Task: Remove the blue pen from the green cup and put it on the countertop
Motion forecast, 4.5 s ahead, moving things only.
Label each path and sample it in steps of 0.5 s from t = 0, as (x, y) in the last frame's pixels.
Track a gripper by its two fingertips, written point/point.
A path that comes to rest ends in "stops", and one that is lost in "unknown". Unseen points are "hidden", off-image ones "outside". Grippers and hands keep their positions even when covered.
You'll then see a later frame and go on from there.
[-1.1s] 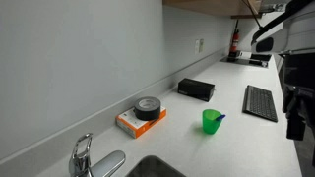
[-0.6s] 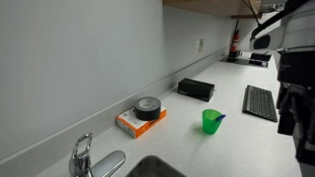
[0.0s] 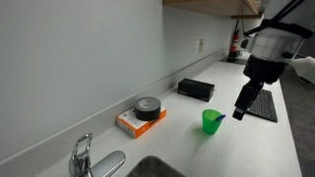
blue pen: (216, 120) (216, 120) (216, 120) (215, 121) (214, 118) (214, 110) (209, 106) (193, 116) (187, 140) (189, 145)
black robot gripper: (236, 110)/(237, 119) (233, 113)/(234, 122) (229, 117)/(231, 125) (222, 119)/(225, 125) (219, 117)/(222, 121) (219, 106)/(222, 110) (216, 102)/(218, 105) (205, 112)/(207, 116) (198, 138)/(201, 142) (198, 146)/(192, 157)

